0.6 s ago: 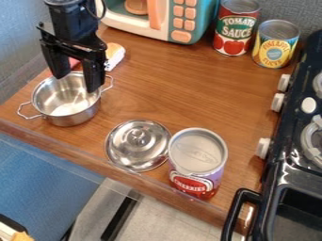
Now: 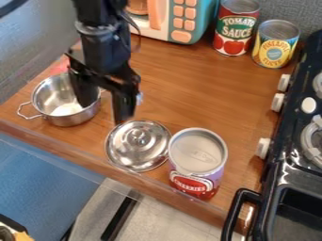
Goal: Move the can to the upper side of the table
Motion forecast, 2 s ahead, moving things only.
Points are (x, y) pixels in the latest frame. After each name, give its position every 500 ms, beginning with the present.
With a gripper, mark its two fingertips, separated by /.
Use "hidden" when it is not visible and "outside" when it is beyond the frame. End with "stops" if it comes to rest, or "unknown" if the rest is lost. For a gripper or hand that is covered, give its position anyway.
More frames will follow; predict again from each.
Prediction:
purple and red cherries can: (197, 164) (197, 164) (197, 164) (203, 143) (212, 108)
black robot gripper: (87, 105)/(121, 123) (103, 155)/(143, 177) (137, 198)/(180, 224) (167, 171)/(210, 190) (186, 129)/(228, 139)

